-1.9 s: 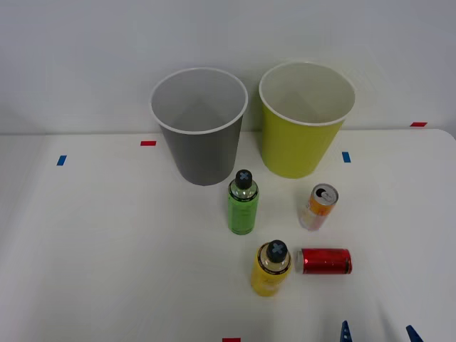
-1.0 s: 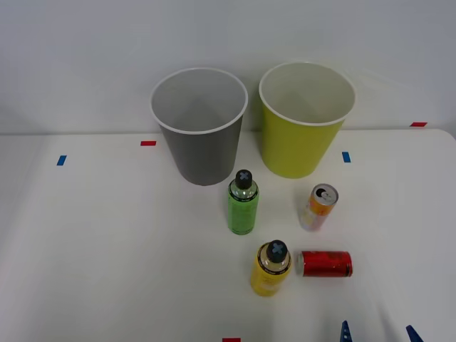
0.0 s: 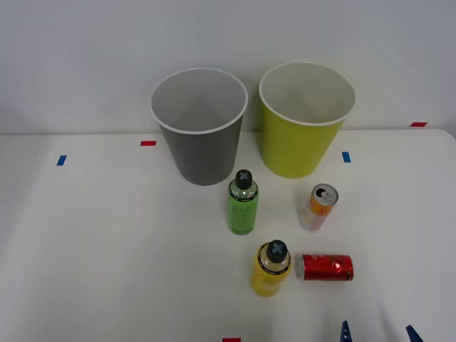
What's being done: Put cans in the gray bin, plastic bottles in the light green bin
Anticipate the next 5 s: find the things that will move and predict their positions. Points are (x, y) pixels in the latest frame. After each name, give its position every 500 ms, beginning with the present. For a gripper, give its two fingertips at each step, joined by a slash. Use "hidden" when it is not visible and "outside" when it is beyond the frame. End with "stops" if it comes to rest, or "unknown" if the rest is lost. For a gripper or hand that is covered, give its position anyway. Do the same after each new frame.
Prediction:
robot's right gripper: (348, 325)/(407, 330) (348, 325)/(407, 330) (348, 325)/(407, 330) (346, 331)/(405, 336) (352, 336)/outside (341, 304)/(388, 321) (341, 284)/(384, 304) (343, 272)/(387, 293) (364, 266)/(398, 303) (362, 261)/(377, 310) (349, 252)/(363, 304)

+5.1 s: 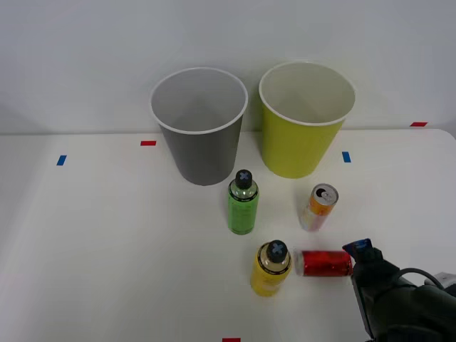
red soda can: (324, 263) (325, 265) (325, 265) (325, 264) (325, 264) (325, 264) (325, 265) (326, 270) (326, 272) (327, 279) (329, 271)
robot's right gripper: (348, 250)/(362, 302) (330, 240)/(344, 290) (326, 251)/(338, 303) (323, 247)/(334, 298) (322, 245)/(334, 295) (321, 244)/(333, 293) (324, 243)/(338, 291) (328, 255)/(343, 288) (325, 255)/(341, 288) (331, 274)/(334, 279) (331, 268)/(333, 272)

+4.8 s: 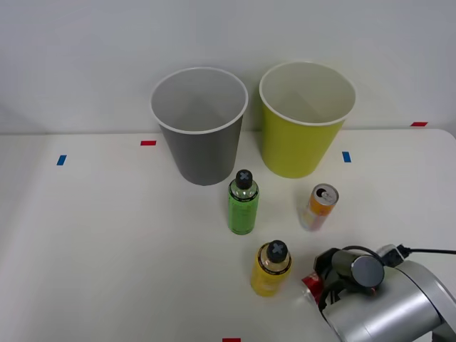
red soda can: (326, 278) (333, 262) (340, 243) (337, 214) (329, 180) (314, 137) (276, 91) (244, 70) (221, 64) (206, 68) (205, 67)
robot's right gripper: (330, 272)/(333, 276) (333, 254)/(336, 258) (340, 229)/(343, 232) (336, 204)/(340, 206) (329, 159)/(332, 161) (315, 117)/(319, 119) (271, 67)/(274, 68) (231, 46)/(235, 46) (211, 49)/(214, 48) (194, 55)/(197, 54) (186, 62)/(205, 52)

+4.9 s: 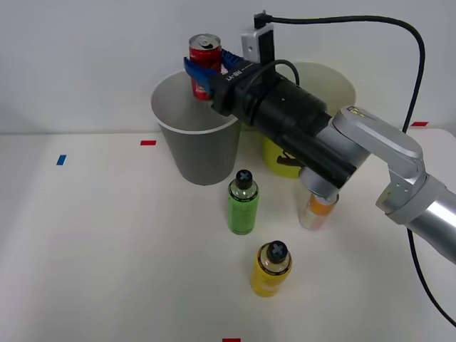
robot's right gripper: (189, 60)/(203, 52) (173, 71)/(215, 50) (175, 72)/(216, 49) (199, 86)/(240, 57) (279, 111)/(324, 90) (356, 155)/(409, 142) (391, 204)/(450, 206) (396, 248)/(453, 260) (382, 260)/(430, 274) (365, 286)/(412, 293) (356, 306)/(411, 306)

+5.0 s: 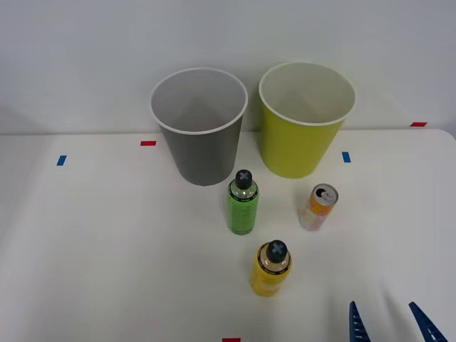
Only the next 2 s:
robot's right gripper: (356, 306)/(411, 306) (363, 312)/(430, 319) (348, 318)/(415, 319) (340, 320)/(406, 317) (341, 319)/(407, 317)

